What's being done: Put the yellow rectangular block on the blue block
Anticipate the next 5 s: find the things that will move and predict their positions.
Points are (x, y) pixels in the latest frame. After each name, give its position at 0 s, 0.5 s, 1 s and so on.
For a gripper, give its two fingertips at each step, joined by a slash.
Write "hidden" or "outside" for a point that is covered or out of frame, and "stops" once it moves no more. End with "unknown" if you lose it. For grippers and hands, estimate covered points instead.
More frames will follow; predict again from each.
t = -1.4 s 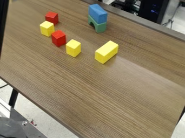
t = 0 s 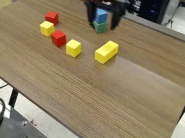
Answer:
yellow rectangular block: (107, 52) (107, 52) (107, 52) (107, 52) (107, 52) (105, 52) (112, 40) (111, 16) (107, 7) (103, 1) (102, 4)
robot gripper: (92, 25)/(112, 29) (100, 38)/(118, 50) (97, 41)/(114, 54) (94, 42)/(112, 53) (94, 48)/(112, 57) (95, 51)/(108, 58) (103, 39)/(116, 45) (103, 18)/(117, 20) (101, 9)/(114, 9) (98, 3)/(110, 2) (97, 6)/(109, 3)

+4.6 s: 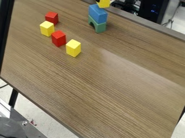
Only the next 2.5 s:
yellow rectangular block: (103, 0) (102, 5) (101, 5) (101, 6) stops
robot gripper: (97, 1)/(109, 0) (97, 7)/(109, 4) (98, 9)/(110, 6) (96, 9)/(110, 5) (93, 9)/(111, 5) outside

